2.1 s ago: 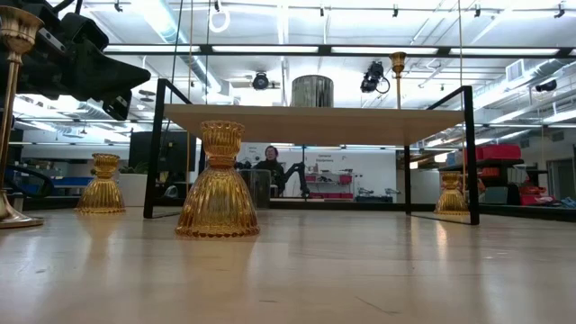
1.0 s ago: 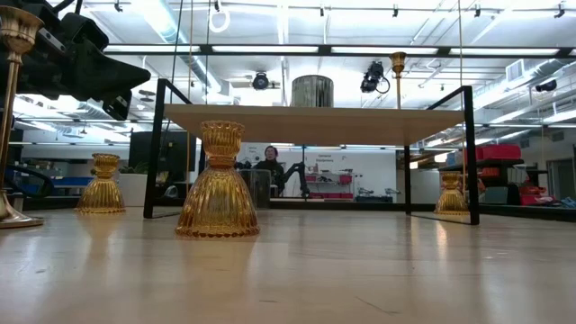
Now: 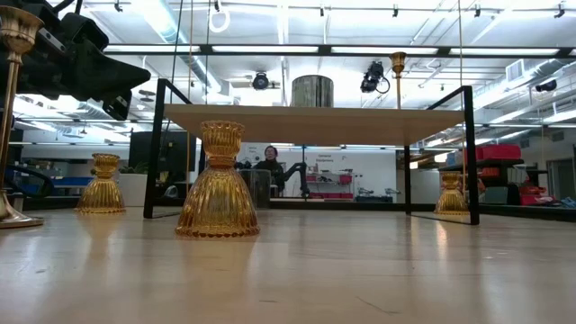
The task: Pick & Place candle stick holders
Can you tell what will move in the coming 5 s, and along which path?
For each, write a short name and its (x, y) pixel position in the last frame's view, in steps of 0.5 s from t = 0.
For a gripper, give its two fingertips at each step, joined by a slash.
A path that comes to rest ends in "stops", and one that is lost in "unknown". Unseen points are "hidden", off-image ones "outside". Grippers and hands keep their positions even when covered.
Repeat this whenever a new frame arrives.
tall brass candlestick: hidden (540, 4) (447, 25) (401, 54) (409, 67) (411, 72) (412, 76) stops
robot's right gripper: outside outside outside outside/(393, 11) (399, 22)/(399, 32) (403, 35)/(405, 42) (401, 47)/(402, 54) stops

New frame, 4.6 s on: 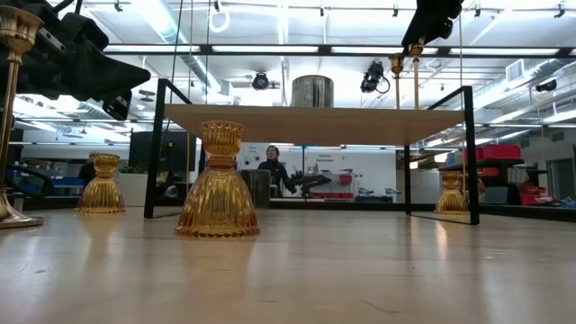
robot's right gripper: (404, 46)/(405, 53) (403, 44)/(405, 52) (402, 40)/(403, 51) (406, 31)/(407, 49) (423, 23)/(425, 40) (440, 41)/(449, 53) (458, 71)/(474, 76) (462, 108)/(481, 109) (447, 129)/(474, 129) (444, 137)/(474, 134) (436, 149)/(465, 147)

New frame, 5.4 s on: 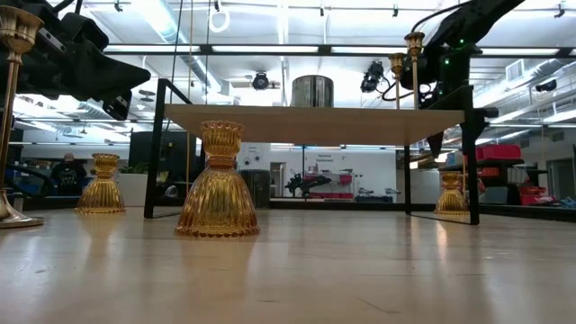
robot's right gripper: (435, 158)/(464, 155) (435, 162)/(465, 159) (439, 161)/(466, 158) (428, 159)/(449, 160) (427, 170)/(448, 170) (429, 178)/(450, 177) (430, 181)/(450, 180) (433, 181)/(447, 180) (437, 181)/(443, 180) stops

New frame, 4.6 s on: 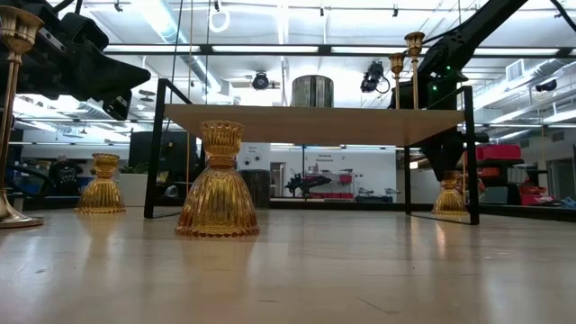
amber ribbed glass candle holder: (449, 194) (450, 194) (451, 193) (449, 188) (451, 180) (453, 168) (457, 150) (448, 124) (429, 86) (407, 62) (385, 38)
robot's right gripper: (438, 181)/(443, 180) (439, 181)/(444, 181) (441, 181)/(445, 180) (442, 170)/(445, 170) (446, 165)/(448, 165) (451, 149)/(452, 149) (459, 130)/(460, 130) (452, 109)/(453, 109) (436, 68)/(437, 68) (421, 34)/(421, 35) (400, 23)/(401, 23)

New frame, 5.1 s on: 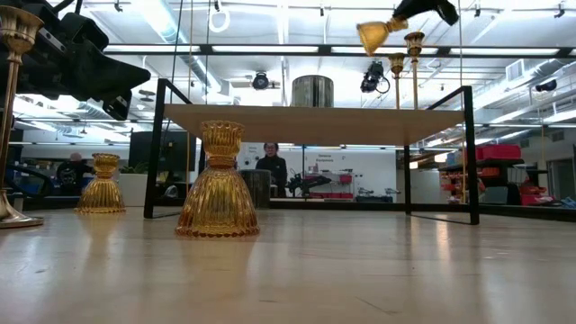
amber ribbed glass candle holder: (381, 33) (350, 10) (316, 4) (298, 3) (303, 2) stops
robot's left gripper: (148, 78)/(148, 78) (148, 78)/(148, 78) (148, 78)/(148, 78) (148, 78)/(148, 78) (148, 78)/(148, 78) (148, 78)/(148, 78) (150, 80)/(150, 79) (151, 44)/(151, 43) outside outside outside
robot's right gripper: (394, 16)/(395, 17) outside outside outside outside outside stops

